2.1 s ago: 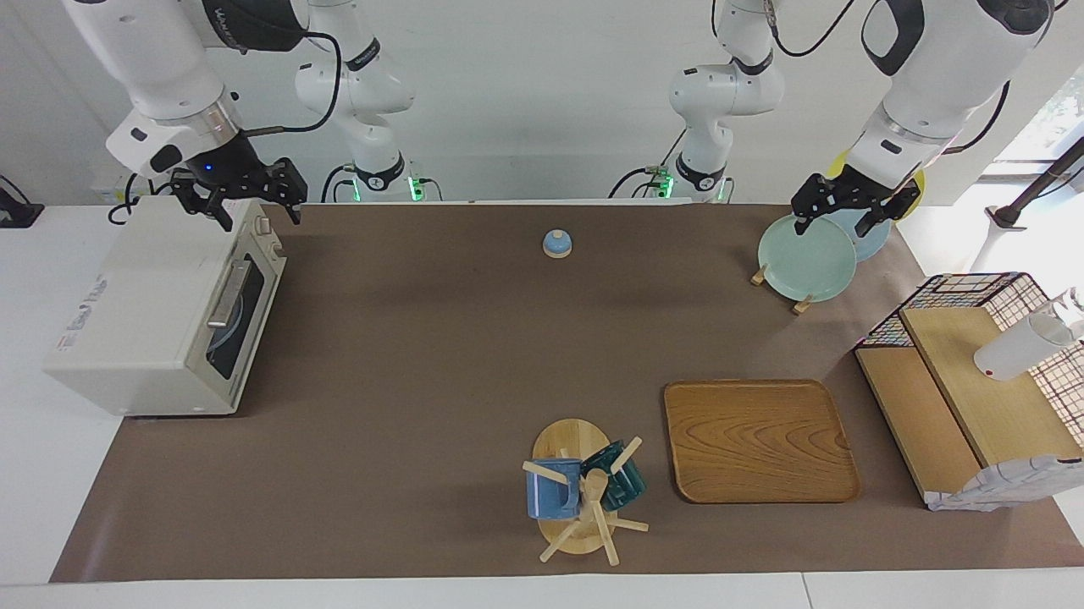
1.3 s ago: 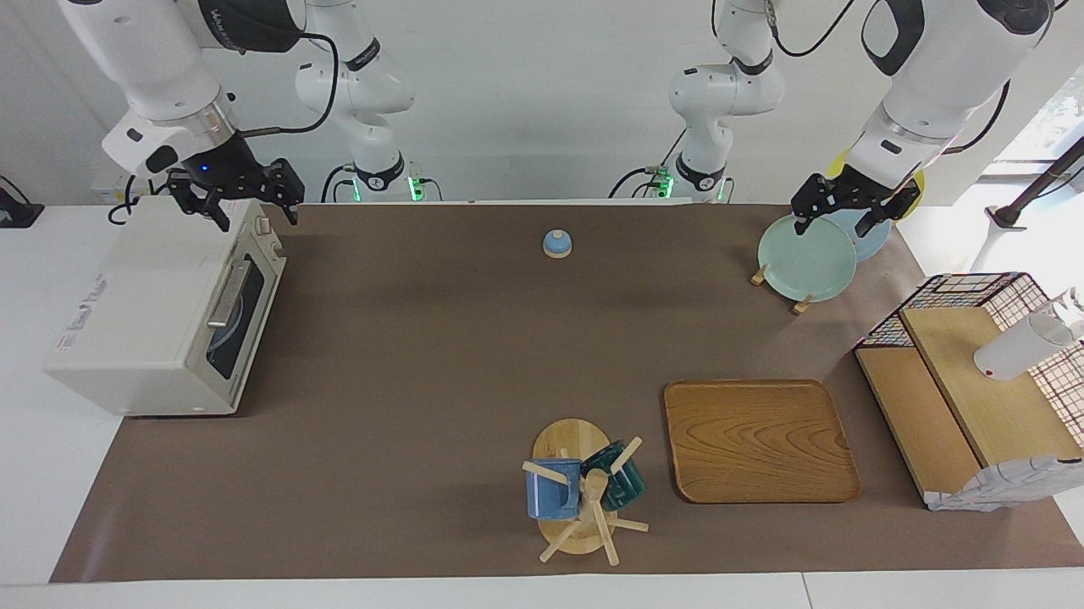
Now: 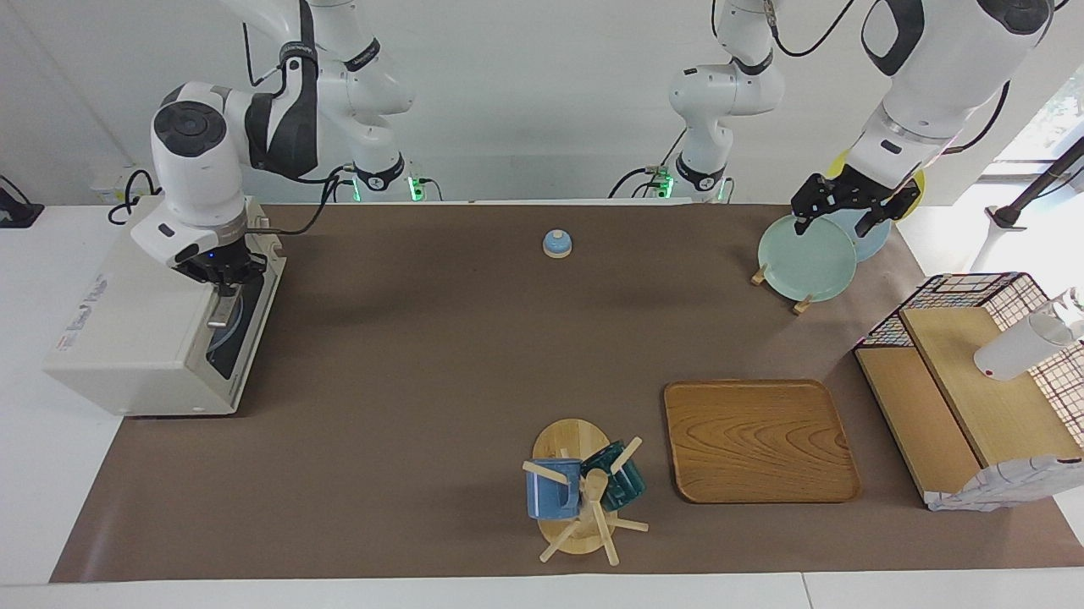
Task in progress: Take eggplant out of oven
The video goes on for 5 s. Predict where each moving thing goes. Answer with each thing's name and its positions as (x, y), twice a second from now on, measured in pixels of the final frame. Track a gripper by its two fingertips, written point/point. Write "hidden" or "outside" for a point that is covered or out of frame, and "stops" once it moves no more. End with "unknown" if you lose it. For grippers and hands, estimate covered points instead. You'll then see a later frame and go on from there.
oven door with glass window: (239, 315) (247, 315) (270, 325) (295, 337) stops
light blue plate: (232, 318) (232, 318) (232, 318) (232, 318) (234, 319) (235, 319) (237, 321) (238, 326) (302, 323) (427, 315) (547, 313)
dark purple eggplant: hidden hidden hidden (230, 316) (233, 316) (235, 316) (239, 318) (246, 324) (308, 319) (427, 309) (547, 306)
robot's left gripper: (803, 231)/(860, 231) (803, 231)/(860, 231) (803, 231)/(860, 231) (802, 230)/(859, 231) (802, 230)/(859, 231) (802, 230)/(859, 231) (797, 240)/(853, 241) (782, 262)/(836, 262) stops
robot's right gripper: (225, 290)/(225, 290) (238, 294)/(238, 294) (317, 329)/(318, 329) (340, 352)/(340, 351) (358, 361)/(359, 361) (309, 319)/(344, 321) (273, 317)/(306, 318) (283, 323)/(289, 323) (394, 304)/(395, 304) (553, 288)/(555, 288) (592, 316)/(593, 317)

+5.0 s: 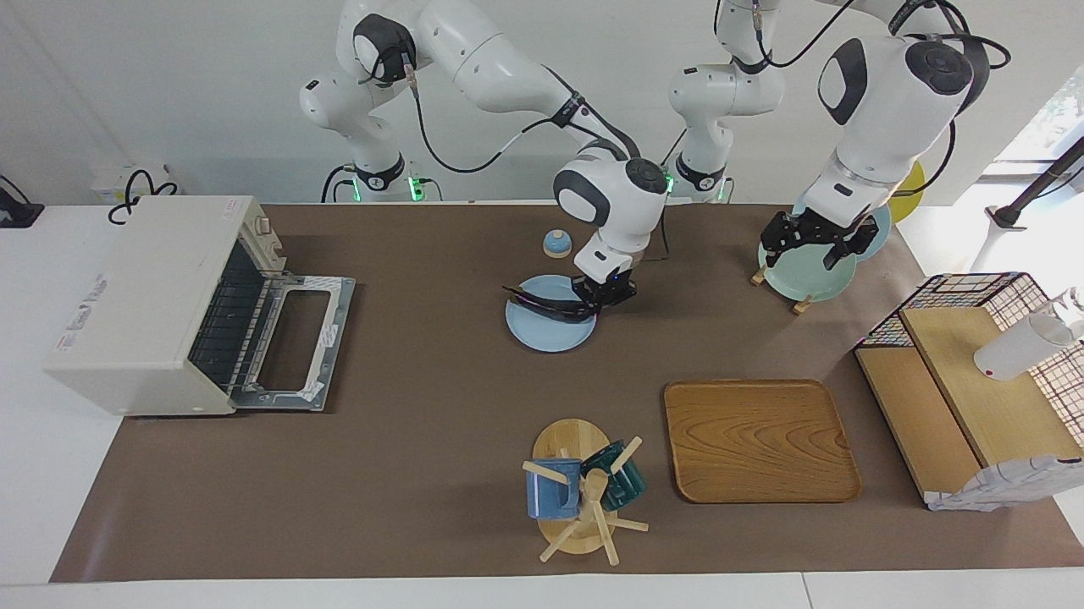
oven door with glass window: (296, 342) (296, 342) (296, 342) (296, 342) (294, 339) (273, 325) (247, 315) stops
dark purple eggplant: (552, 306) (563, 315) (566, 318) (566, 318) (566, 318) (566, 318) (566, 318) (565, 321) (579, 328) (604, 336) (725, 382)
robot's left gripper: (775, 266)/(829, 267) (773, 273)/(824, 270) (732, 291)/(774, 276) (633, 335)/(654, 306) (591, 336)/(605, 304) (575, 333)/(581, 299) (564, 343)/(568, 309) (566, 341)/(568, 319) (567, 340)/(569, 327) (626, 357)/(635, 346) (745, 388)/(760, 382)
robot's right gripper: (593, 317)/(595, 317) (581, 305)/(606, 307) (425, 304)/(425, 304) (355, 332)/(355, 332) (345, 335)/(345, 335) (315, 308)/(316, 308) (237, 281)/(237, 281) (239, 241)/(262, 239) (238, 229)/(298, 223) (260, 226)/(320, 224) (257, 233)/(318, 231)

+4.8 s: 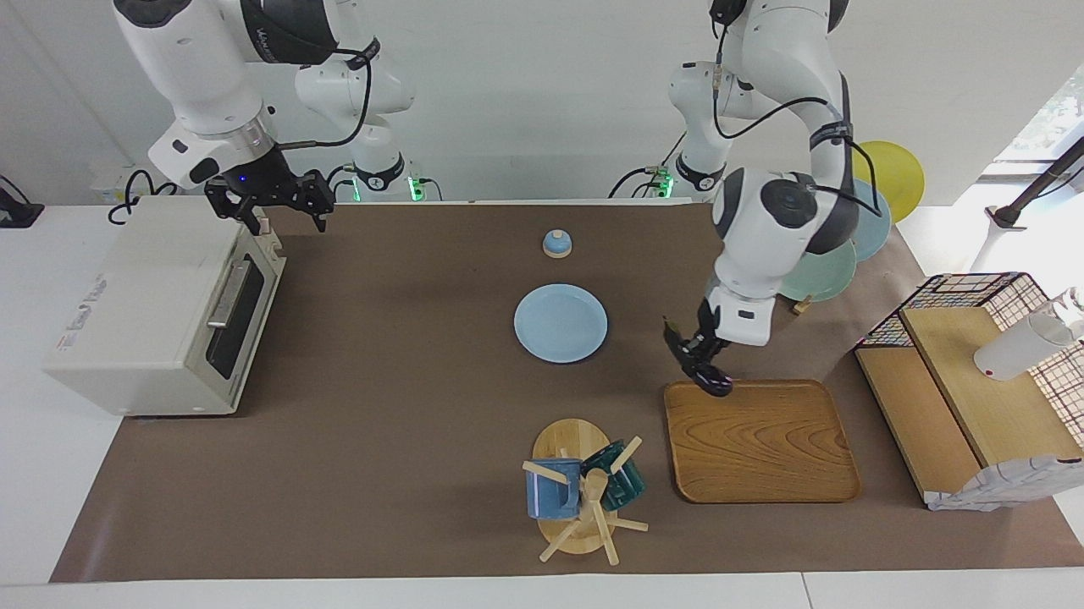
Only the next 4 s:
dark purple eggplant: (698, 364) (753, 402) (753, 420) stops
robot's left gripper: (692, 374)/(705, 366) (749, 414)/(765, 410) (744, 428)/(762, 425) (739, 428)/(767, 423) (768, 391)/(817, 383) (803, 295)/(858, 286) (783, 243)/(835, 234) stops
robot's right gripper: (258, 230)/(319, 227) (253, 234)/(314, 232) (248, 234)/(309, 232) (244, 233)/(306, 232) stops

